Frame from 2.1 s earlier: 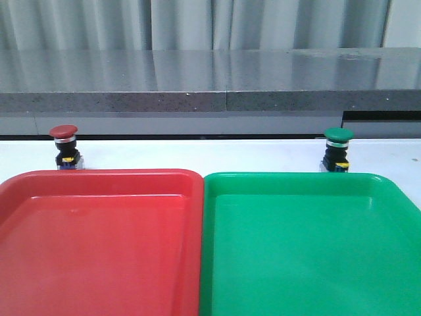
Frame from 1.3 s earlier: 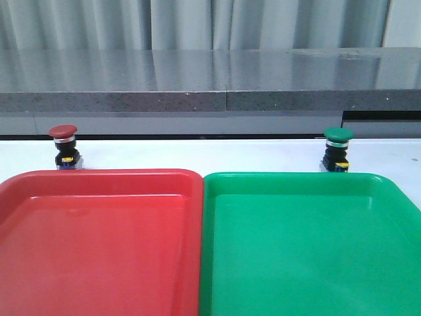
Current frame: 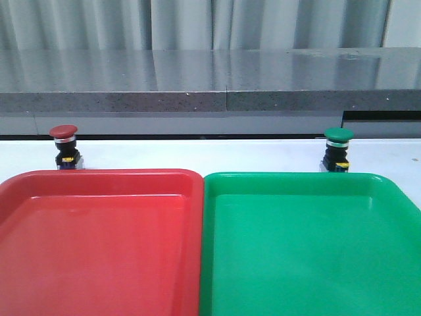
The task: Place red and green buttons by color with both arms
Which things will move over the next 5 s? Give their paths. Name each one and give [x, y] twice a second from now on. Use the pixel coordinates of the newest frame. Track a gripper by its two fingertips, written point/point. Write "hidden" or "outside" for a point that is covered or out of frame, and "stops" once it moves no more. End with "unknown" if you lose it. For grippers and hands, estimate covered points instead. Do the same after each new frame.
red push button: [66, 150] [66, 150] [66, 150] [66, 150] [66, 150] [64, 148] [56, 132] [55, 127] [69, 165] [73, 176] [77, 186]
robot's left gripper: outside outside outside/[49, 54] [54, 118]/[97, 113] [65, 141]/[101, 137] [71, 140]/[91, 139] [62, 98]/[83, 96] [64, 121]/[88, 118] [73, 152]/[97, 147] [84, 173]/[108, 169] [85, 180]/[109, 177]

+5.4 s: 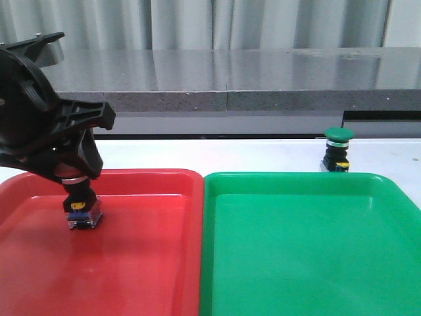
robot's left gripper: [83, 182]/[110, 178] [72, 175]/[119, 168] outside/[41, 71] outside outside stops

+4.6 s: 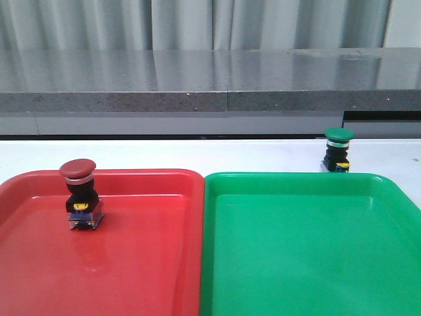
green push button: [337, 154] [337, 154] [337, 154] [337, 154] [337, 154] [337, 154] [337, 154] [337, 154] [337, 154] [337, 154] [338, 144]
robot's right gripper: outside outside outside outside outside outside outside [345, 60]/[393, 66] [316, 118]/[358, 122] [318, 144]/[349, 146] [320, 135]/[344, 137]

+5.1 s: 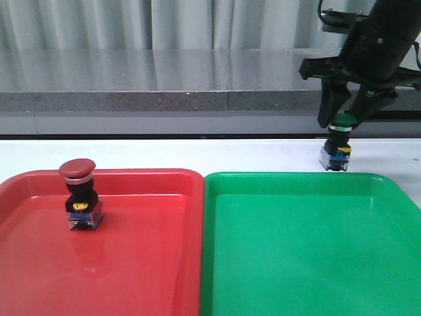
green push button: [338, 142] [329, 160] [319, 177] [311, 191] stops
robot's right gripper: [320, 130]/[344, 132] [305, 79]/[331, 82] [287, 154]/[315, 156] [290, 173]/[318, 175] [286, 177]/[313, 180] [282, 193]/[329, 196] [289, 111]/[339, 117] [375, 2]/outside outside outside outside

